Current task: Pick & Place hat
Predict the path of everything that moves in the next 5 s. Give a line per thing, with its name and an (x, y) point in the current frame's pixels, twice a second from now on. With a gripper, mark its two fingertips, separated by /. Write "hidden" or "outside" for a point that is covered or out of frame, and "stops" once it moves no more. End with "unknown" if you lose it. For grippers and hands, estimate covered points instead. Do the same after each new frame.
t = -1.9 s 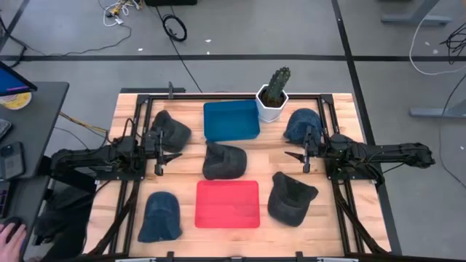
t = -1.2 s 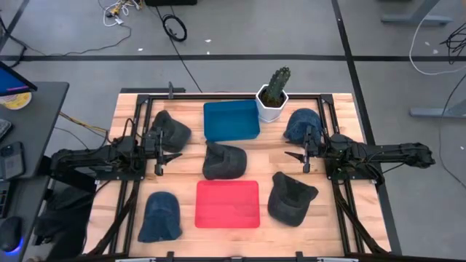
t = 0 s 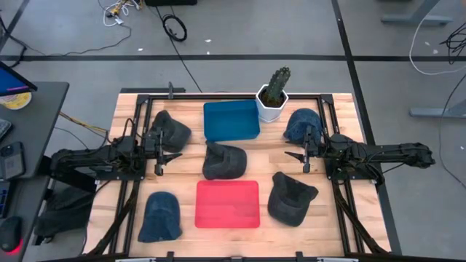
robot's right gripper: (284, 152)/(285, 143) (284, 152)/(285, 143) (284, 152)/(285, 143) (284, 152)/(285, 143) (284, 152)/(285, 143) (284, 152)/(285, 143) (284, 152)/(285, 143) (284, 152)/(285, 143) (284, 152)/(285, 143) (285, 151)/(285, 142) (329, 123)/(334, 113)

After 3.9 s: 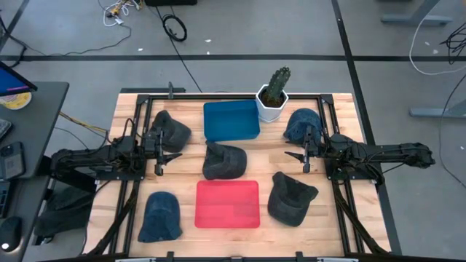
robot's right gripper: (284, 152)/(285, 143) (284, 152)/(285, 142) (311, 131)/(315, 120) (356, 115)/(362, 106) (341, 79)/(351, 73) (333, 78)/(343, 76) (330, 94)/(339, 90) (324, 108)/(332, 102) (321, 117)/(326, 110) (310, 123)/(314, 116) (305, 127)/(308, 120)

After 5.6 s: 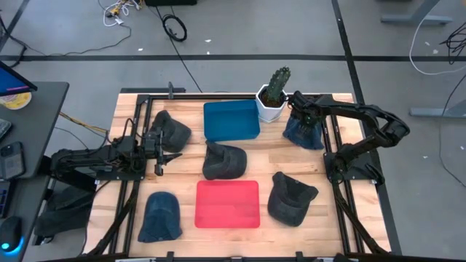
blue denim cap: (303, 130) (302, 135) (276, 146) (252, 134) (240, 119) (237, 112) (237, 112) (236, 111) (236, 118) stops
robot's right gripper: (304, 127)/(307, 122) (307, 128)/(307, 128) (282, 138)/(282, 138) (259, 126)/(259, 126) (246, 112)/(246, 112) (247, 110)/(247, 110) (248, 108)/(248, 108) (245, 108)/(247, 108) (242, 106)/(246, 105) (238, 112)/(241, 111) (234, 130)/(235, 125)

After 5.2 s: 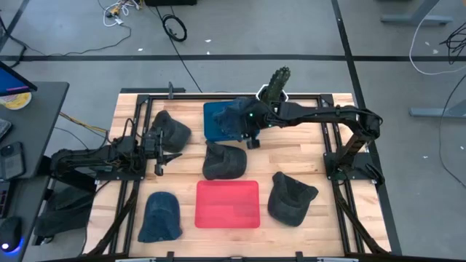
robot's right gripper: (236, 131)/(236, 126) (242, 129)/(240, 124) (241, 129)/(239, 124) (224, 118)/(224, 113) (228, 100)/(229, 95) (244, 124)/(243, 119) (240, 127)/(237, 123) (240, 131)/(238, 127) (229, 124)/(229, 124) (232, 129)/(232, 129) (228, 127)/(228, 120)

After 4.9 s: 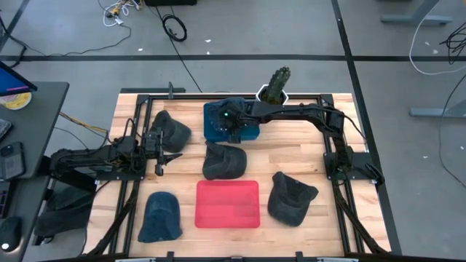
robot's right gripper: (227, 126)/(227, 120) (228, 125)/(229, 116) (224, 120)/(227, 111) (226, 130)/(226, 119) (251, 125)/(252, 114) (275, 136)/(273, 125) (297, 145)/(293, 134) (310, 147)/(306, 136) (309, 148)/(306, 137) (306, 151)/(303, 140) (300, 152)/(297, 142)

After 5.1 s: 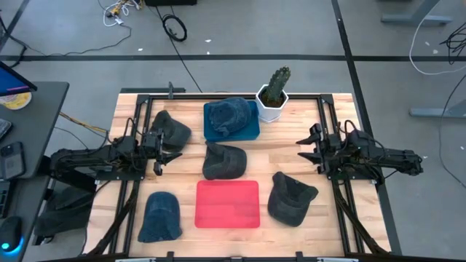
robot's left gripper: (182, 147)/(182, 154) (182, 147)/(182, 154) (182, 147)/(182, 154) (182, 147)/(182, 154) (182, 148)/(181, 153) (182, 147)/(181, 152) (173, 151)/(168, 157) (137, 167)/(127, 174) (126, 192)/(115, 199) (150, 225)/(142, 234) (166, 237)/(161, 247)

